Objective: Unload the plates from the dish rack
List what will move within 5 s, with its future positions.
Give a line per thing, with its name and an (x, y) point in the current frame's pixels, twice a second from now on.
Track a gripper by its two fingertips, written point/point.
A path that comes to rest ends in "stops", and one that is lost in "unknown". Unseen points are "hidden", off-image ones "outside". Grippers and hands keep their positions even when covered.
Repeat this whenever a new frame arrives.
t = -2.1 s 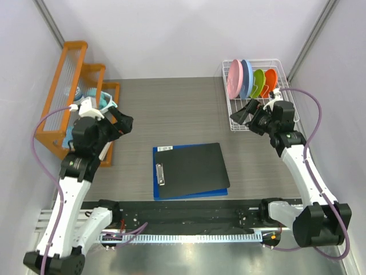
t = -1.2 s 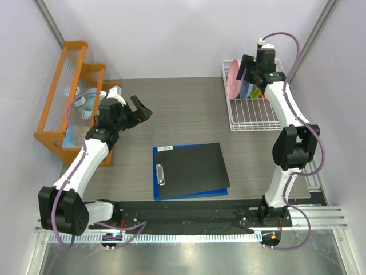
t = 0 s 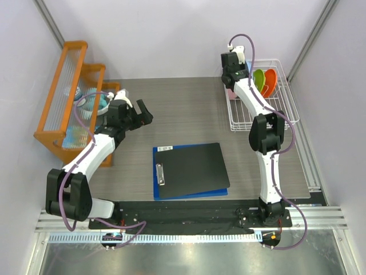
pink plate: (234, 79) (233, 80) (237, 66) (221, 74) (184, 105) (179, 113) (176, 112) (168, 109) stops
robot's left gripper: (135, 122)/(152, 116) (131, 125)/(149, 118) (131, 127)/(148, 121) (141, 123)/(156, 117) (157, 119)/(168, 114) (167, 117)/(169, 116) (163, 117)/(165, 116) (157, 110)/(159, 110) (152, 116)/(158, 112) (145, 122)/(155, 116) (145, 124)/(161, 119)
robot's right gripper: (242, 78)/(243, 78) (240, 78)/(241, 78) (244, 70)/(245, 70) (237, 69)/(238, 69) (201, 111)/(202, 111) (196, 115)/(197, 115) (195, 114)/(205, 116) (209, 108)/(221, 110) (230, 100)/(243, 104) (241, 81)/(255, 84) (247, 84)/(255, 84)

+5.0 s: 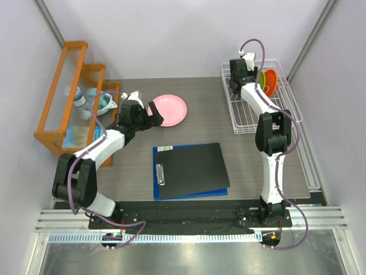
blue plate: (246, 81) hidden (249, 69) (223, 76) (196, 114) (190, 118) (184, 114) (172, 106) (170, 107) stops
robot's left gripper: (145, 123)/(162, 118) (145, 124)/(161, 119) (144, 122)/(161, 118) (153, 121)/(169, 118) (166, 125)/(179, 123) (173, 122)/(176, 121) (170, 117)/(171, 117) (157, 105)/(158, 104) (156, 110)/(159, 108) (150, 111)/(163, 104) (157, 115)/(173, 112)
robot's right gripper: (247, 84)/(255, 84) (250, 83)/(253, 83) (256, 72)/(259, 72) (235, 88)/(237, 89) (210, 122)/(212, 122) (201, 128)/(203, 129) (200, 123)/(213, 127) (210, 119)/(224, 124) (213, 120)/(227, 125) (229, 102)/(246, 108) (256, 78)/(272, 84)

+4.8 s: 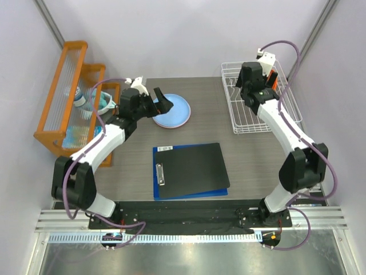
green plate: hidden (257, 85) (257, 85) (257, 84) hidden (240, 75) (204, 113) (189, 122) (186, 127) (177, 112) (172, 110)
robot's left gripper: (156, 107)/(172, 103) (156, 124)/(172, 123) (155, 124)/(172, 123) (155, 124)/(172, 124) (153, 124)/(170, 124) (154, 124)/(170, 122) (164, 121)/(178, 120) (169, 121)/(180, 119) (175, 120)/(175, 120) (168, 108)/(169, 108) (159, 107)/(159, 107)
robot's right gripper: (247, 80)/(265, 87) (263, 76)/(277, 80) (260, 83)/(270, 85) (263, 85)/(264, 85) (269, 76)/(270, 76) (253, 78)/(254, 78) (216, 119)/(216, 119) (202, 127)/(202, 127) (195, 128)/(203, 131) (202, 125)/(214, 129) (206, 127)/(219, 131)

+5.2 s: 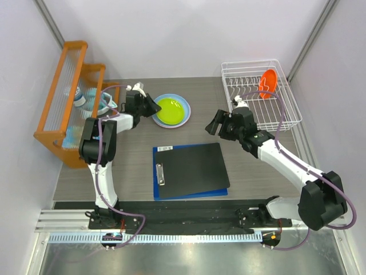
orange plate: (268, 84) (268, 84) hidden (268, 84) (268, 83) hidden hidden (247, 77) (216, 107) (198, 122) (194, 122)
robot's left gripper: (158, 109)/(161, 107) (152, 113)/(164, 107) (162, 124)/(176, 125) (153, 128)/(169, 129) (153, 129)/(169, 130) (153, 130)/(170, 131) (153, 131)/(169, 131) (160, 121)/(175, 120) (172, 121)/(185, 119) (180, 119)/(187, 117) (185, 118)/(186, 118)
robot's right gripper: (207, 128)/(220, 132) (231, 92)/(249, 98) (269, 77)/(285, 82) (274, 81)/(286, 83) (274, 86)/(275, 86) (273, 86)/(274, 86) (284, 68)/(284, 68) (247, 93)/(247, 93) (220, 124)/(220, 124) (209, 128)/(209, 128) (202, 127)/(209, 131)

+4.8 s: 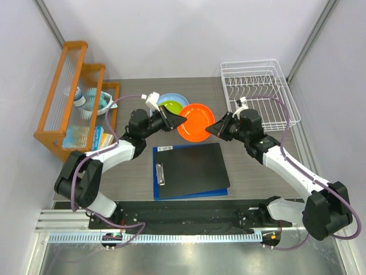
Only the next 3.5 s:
orange plate: (196, 123) (192, 122) (175, 113) (169, 110) (169, 112) stops
robot's left gripper: (185, 118)/(186, 118) (182, 116)/(182, 116) (159, 101)/(159, 101) (159, 107)/(159, 107) (156, 110)/(164, 106) (149, 101)/(163, 96) (135, 118)/(153, 117) (120, 130)/(140, 127)
robot's right gripper: (207, 129)/(207, 130) (205, 128)/(214, 132) (208, 130)/(219, 134) (207, 133)/(218, 136) (207, 134)/(218, 137) (209, 135)/(221, 139) (229, 129)/(247, 133) (246, 135)/(267, 140)

